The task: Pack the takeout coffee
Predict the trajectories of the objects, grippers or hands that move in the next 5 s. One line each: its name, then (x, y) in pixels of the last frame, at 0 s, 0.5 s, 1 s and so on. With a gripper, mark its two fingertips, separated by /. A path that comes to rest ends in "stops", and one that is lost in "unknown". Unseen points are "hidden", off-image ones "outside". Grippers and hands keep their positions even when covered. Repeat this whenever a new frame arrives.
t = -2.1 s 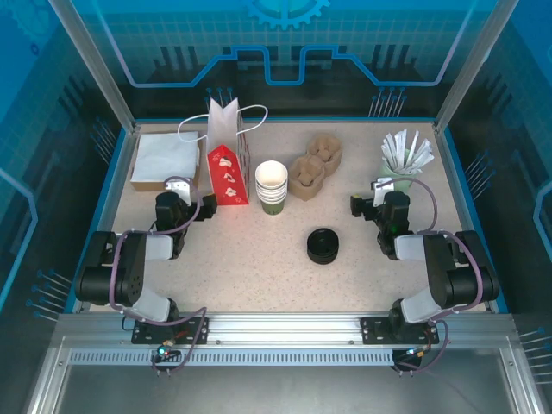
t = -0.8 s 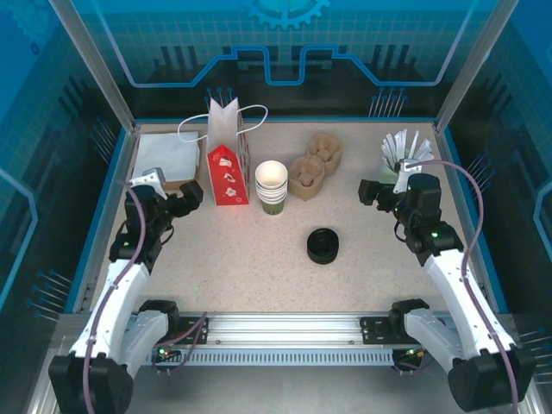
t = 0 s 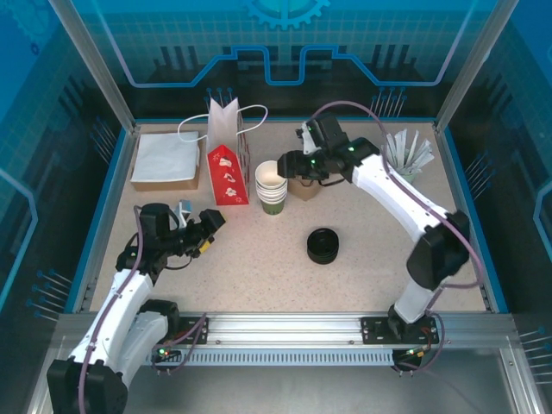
green paper cup: (272, 180) (274, 174) (277, 167) (280, 159) (285, 225) (279, 235) (282, 240) stops
black plastic lid: (323, 242) (323, 242) (323, 242) (323, 242) (323, 242) (323, 242) (323, 242) (323, 242) (323, 242) (322, 241) (320, 225)
left gripper: (221, 228)/(212, 241) (221, 226)/(211, 240) (221, 223)/(210, 238) (221, 221)/(209, 237) (221, 221)/(209, 237) (221, 221)/(209, 237) (224, 223)/(212, 239) (237, 216)/(219, 236) (239, 216)/(220, 236) (239, 214)/(221, 234) (241, 202)/(232, 215)
right gripper: (280, 178)/(294, 180) (285, 172)/(296, 174) (291, 166)/(298, 168) (297, 160)/(301, 161) (300, 222)/(304, 223) (293, 229)/(297, 229) (296, 228)/(308, 229) (329, 232)/(346, 232) (328, 238)/(343, 236) (330, 239)/(338, 235) (329, 228)/(336, 227)

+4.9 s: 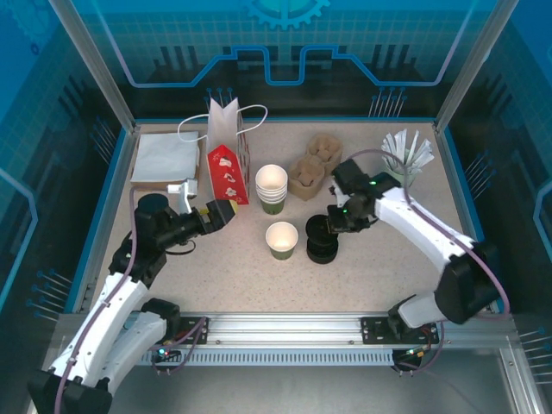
black plastic lid: (321, 229) (317, 202) (322, 196) (323, 196) (320, 195) (318, 195) (316, 199) (314, 203) (289, 218) (272, 228) (277, 232)
left gripper: (238, 205)/(226, 216) (258, 182)/(269, 208) (292, 173)/(297, 213) (312, 177)/(313, 219) (317, 175)/(319, 215) (317, 175)/(320, 212) (315, 180)/(318, 215) (313, 185)/(315, 218) (292, 204)/(293, 232) (276, 216)/(274, 241) (282, 220)/(272, 244)
right gripper: (330, 231)/(337, 229) (323, 205)/(327, 209) (327, 200)/(329, 206) (327, 200)/(330, 206) (325, 199)/(328, 206) (324, 199)/(328, 209) (323, 202)/(327, 213) (322, 205)/(325, 217) (346, 226)/(358, 233) (359, 242)/(382, 249) (359, 243)/(383, 250)

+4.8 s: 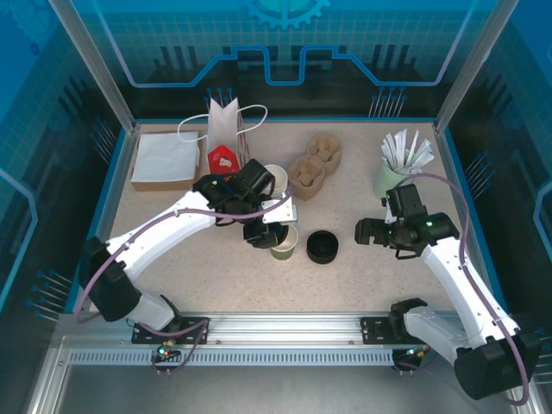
left gripper: (280, 218)/(269, 241) (285, 222)/(277, 247) (285, 223)/(277, 248) (287, 221)/(278, 249) (275, 205)/(270, 228) (273, 218)/(263, 232) (273, 231)/(257, 238) (273, 235)/(258, 242) stops
right gripper: (358, 241)/(382, 249) (360, 245)/(384, 252) (361, 246)/(385, 253) (359, 246)/(385, 253) (344, 242)/(367, 246) (314, 237)/(336, 238) (288, 233)/(310, 232) (287, 234)/(308, 233) (287, 235)/(304, 234) stops

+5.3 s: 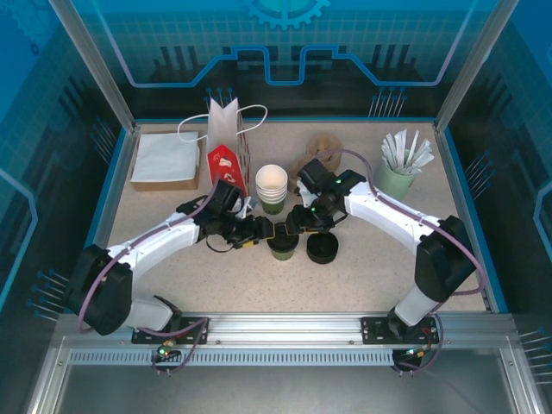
green paper cup: (282, 241) (282, 241) (279, 243) (272, 248) stops
black plastic lid: (282, 236) (282, 236) (279, 239) (272, 242) stops
left gripper: (274, 237)/(259, 243) (263, 220)/(246, 229) (250, 235)/(233, 245) (253, 235)/(236, 247) (251, 239)/(237, 250) (250, 243)/(238, 252) (250, 245)/(242, 252) stops
right gripper: (287, 234)/(304, 232) (277, 233)/(298, 230) (273, 239)/(293, 236) (269, 252)/(289, 248) (274, 246)/(292, 243) (277, 242)/(294, 240) stops

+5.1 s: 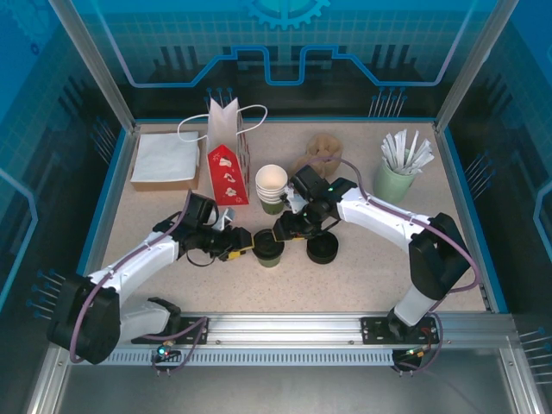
green paper cup: (268, 248) (269, 247) (270, 247) (270, 247) (270, 247) (270, 247) (270, 247) (270, 247) (273, 246) (306, 223) (348, 201)
black plastic lid: (268, 243) (269, 242) (270, 241) (270, 241) (270, 241) (270, 241) (270, 241) (270, 241) (273, 241) (307, 219) (351, 197)
left gripper: (254, 247)/(245, 253) (254, 246)/(242, 255) (255, 245)/(241, 255) (250, 238)/(235, 250) (242, 234)/(224, 247) (231, 235)/(208, 249) stops
right gripper: (275, 241)/(290, 240) (272, 239)/(287, 237) (272, 239)/(288, 237) (271, 237)/(291, 234) (266, 240)/(291, 232) (255, 251)/(287, 235) (253, 254)/(287, 235) (255, 252)/(286, 235) (259, 250)/(287, 235) (292, 227)/(322, 215) (334, 201)/(367, 196)

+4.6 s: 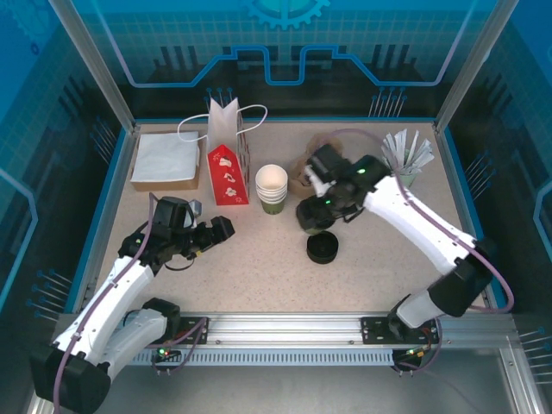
green paper cup: (317, 215) (356, 198) stops
black plastic lid: (318, 211) (359, 193) (356, 191) stops
red and white paper bag: (228, 155) (228, 155) (228, 155) (228, 155) (228, 155) (228, 155) (228, 155) (228, 155) (228, 156) (214, 161) (206, 180)
left gripper: (231, 235)/(208, 249) (230, 235)/(207, 250) (231, 235)/(208, 250) (232, 234)/(208, 249) (228, 228)/(203, 242) (218, 181)/(196, 189) (220, 147)/(199, 151) (220, 142)/(204, 143) (212, 144)/(207, 145) (193, 160)/(191, 160) (184, 191)/(182, 191)
right gripper: (303, 219)/(333, 209) (342, 197)/(375, 193) (339, 194)/(373, 190) (337, 192)/(377, 188) (350, 194)/(384, 195) (353, 209)/(383, 213) (353, 220)/(382, 225) (352, 222)/(381, 227) (351, 220)/(380, 225) (343, 205)/(371, 205) (319, 173)/(342, 166)

